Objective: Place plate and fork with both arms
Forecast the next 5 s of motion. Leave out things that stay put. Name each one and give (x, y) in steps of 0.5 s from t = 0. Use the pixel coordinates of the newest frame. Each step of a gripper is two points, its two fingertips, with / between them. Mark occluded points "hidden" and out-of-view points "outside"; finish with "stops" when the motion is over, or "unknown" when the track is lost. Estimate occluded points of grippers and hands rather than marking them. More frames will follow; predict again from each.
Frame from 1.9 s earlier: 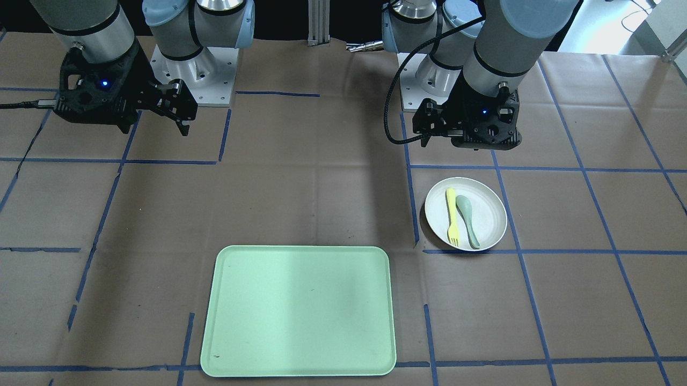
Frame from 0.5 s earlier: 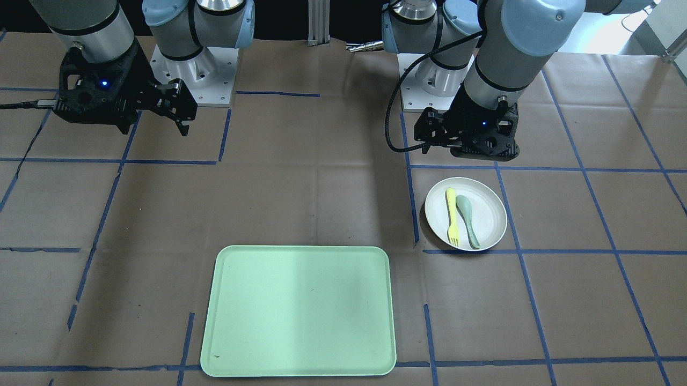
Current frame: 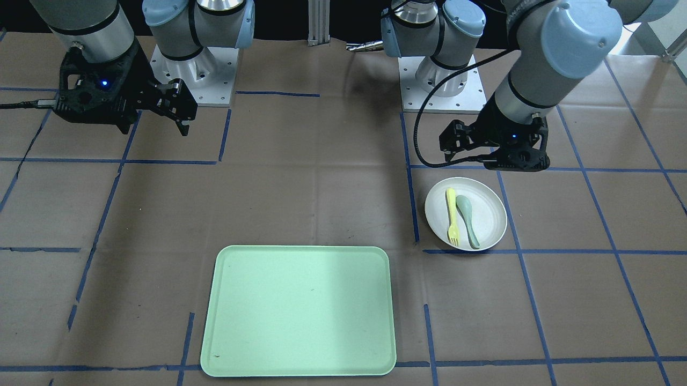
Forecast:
white round plate: (466, 214) (466, 214) (466, 214) (466, 214) (466, 214) (466, 215) (466, 217) (465, 218) (459, 219) (425, 233) (370, 273)
yellow plastic fork: (452, 217) (452, 217) (452, 217) (452, 217) (452, 217) (452, 217) (452, 219) (452, 220) (451, 224) (418, 240) (365, 280)
grey-green spoon: (467, 219) (467, 219) (467, 219) (467, 219) (467, 219) (467, 219) (467, 220) (466, 221) (463, 224) (430, 237) (378, 276)
robot's left gripper: (492, 159)/(447, 157) (526, 171)/(488, 167) (530, 191)/(498, 187) (526, 211)/(500, 205) (517, 217)/(498, 212) (508, 217)/(496, 214) (500, 218)/(495, 216) (497, 217)/(496, 217) (494, 218)/(493, 218) (463, 224)/(462, 224) (416, 265)/(414, 265)

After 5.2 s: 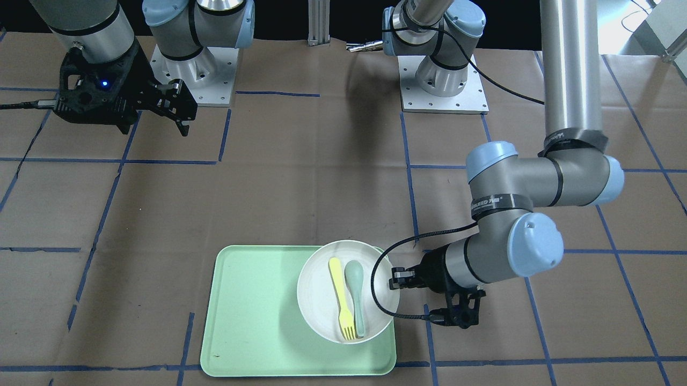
white round plate: (348, 292) (317, 305) (305, 312) (304, 315) (304, 319) stops
yellow plastic fork: (342, 298) (312, 311) (300, 318) (299, 321) (299, 324) stops
grey-green spoon: (356, 295) (327, 309) (315, 316) (314, 320) (314, 323) stops
robot's left gripper: (395, 282)/(393, 282) (359, 305)/(358, 305) (348, 307)/(346, 307) (349, 311)/(348, 311) (350, 318)/(349, 318) (353, 317)/(347, 317) (359, 302)/(343, 300) (403, 222)/(356, 215) (441, 123)/(389, 115) (448, 117)/(398, 102) (452, 128)/(401, 111)
robot's right gripper: (184, 131)/(129, 129) (184, 131)/(129, 129) (184, 131)/(129, 129) (184, 131)/(129, 129) (184, 131)/(129, 129) (184, 131)/(129, 129) (184, 131)/(129, 129) (183, 131)/(128, 129) (180, 131)/(124, 129) (188, 149)/(131, 147) (237, 214)/(179, 214)

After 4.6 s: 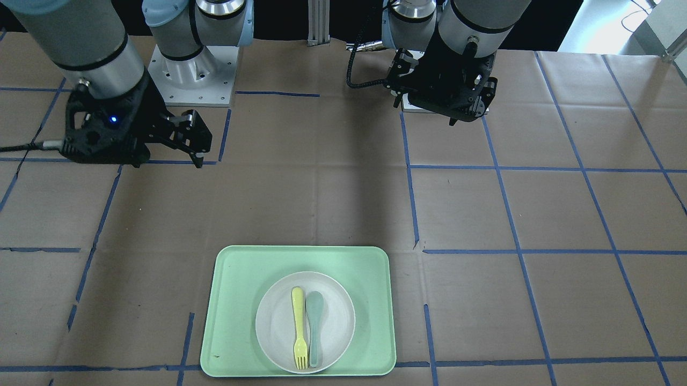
robot's left gripper: (449, 121)/(399, 105) (457, 126)/(405, 110) (470, 119)/(418, 105) (467, 119)/(416, 105) (467, 120)/(416, 105) (471, 113)/(418, 102) (472, 112)/(420, 105) (471, 112)/(420, 105) (474, 116)/(423, 110) stops
robot's right gripper: (198, 163)/(141, 162) (253, 235)/(195, 236) (292, 281)/(239, 281) (303, 306)/(255, 307) (307, 308)/(272, 309) (306, 312)/(282, 313) (305, 312)/(283, 313) (306, 318)/(285, 318) (304, 320)/(285, 321) (299, 320)/(291, 321) (299, 321)/(291, 322)

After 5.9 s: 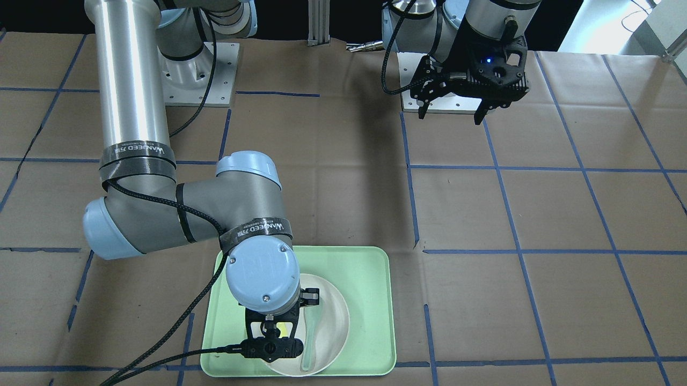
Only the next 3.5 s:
yellow plastic fork: (286, 313) (233, 301) (225, 311) (224, 315) stops
robot's right gripper: (287, 303)/(278, 303) (240, 290)/(231, 290) (227, 301)/(219, 300) (231, 306)/(222, 306) (240, 307)/(203, 306) (229, 278)/(180, 278) (204, 211)/(151, 209) (184, 147)/(130, 143)

